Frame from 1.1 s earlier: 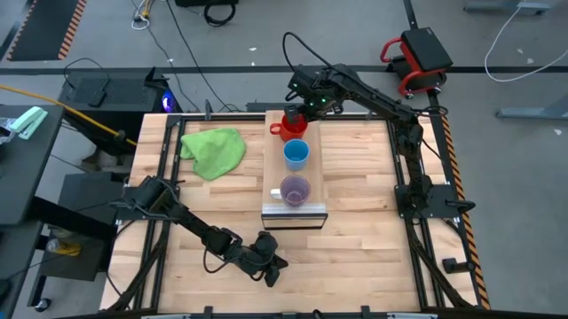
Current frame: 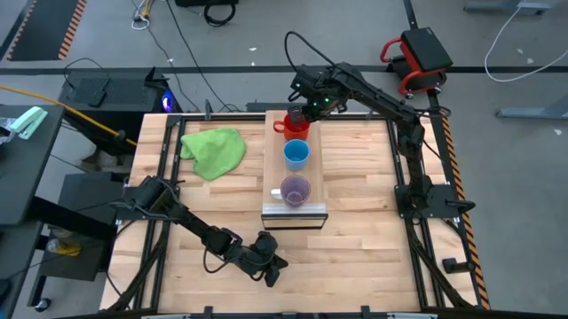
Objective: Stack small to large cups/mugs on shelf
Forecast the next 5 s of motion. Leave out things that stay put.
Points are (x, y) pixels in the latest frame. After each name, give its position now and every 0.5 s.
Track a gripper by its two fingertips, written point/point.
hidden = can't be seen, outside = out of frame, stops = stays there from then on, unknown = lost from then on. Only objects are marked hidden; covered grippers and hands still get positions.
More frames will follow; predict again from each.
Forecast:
robot's left gripper: (287, 264)/(287, 265) (287, 264)/(288, 265) (288, 260)/(289, 261) (289, 260)/(289, 260) (298, 263)/(298, 264) (282, 284)/(281, 286) (259, 255)/(258, 257) (225, 236)/(223, 237) (220, 232)/(218, 233) (219, 208)/(217, 210) (194, 189)/(193, 190)
robot's right gripper: (307, 122)/(311, 121) (319, 109)/(322, 108) (360, 114)/(362, 112) (375, 169)/(376, 164) (369, 207)/(368, 203) (397, 231)/(392, 227) (415, 194)/(410, 190) (425, 193)/(419, 191) (422, 203)/(416, 200) (437, 164)/(432, 160) (442, 150)/(437, 147)

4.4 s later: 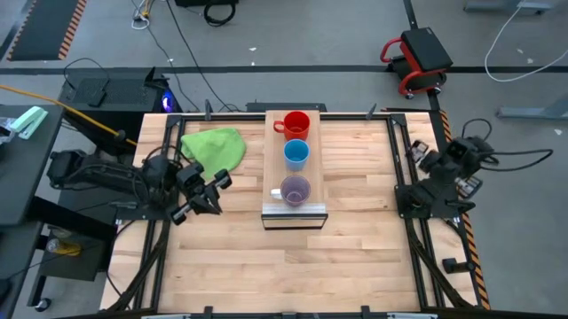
robot's left gripper: (221, 212)/(220, 214) (199, 191)/(198, 192) (162, 188)/(161, 190) (151, 192)/(149, 194) (178, 187)/(177, 188) (181, 187)/(180, 188) (199, 195)/(198, 196) (219, 189)/(218, 190) stops
robot's right gripper: (430, 170)/(425, 167) (446, 150)/(442, 147) (431, 160)/(426, 157) (426, 164)/(421, 161) (404, 182)/(400, 179) (385, 194)/(382, 191) (368, 198)/(367, 194) (363, 168)/(365, 164) (365, 162)/(367, 159) stops

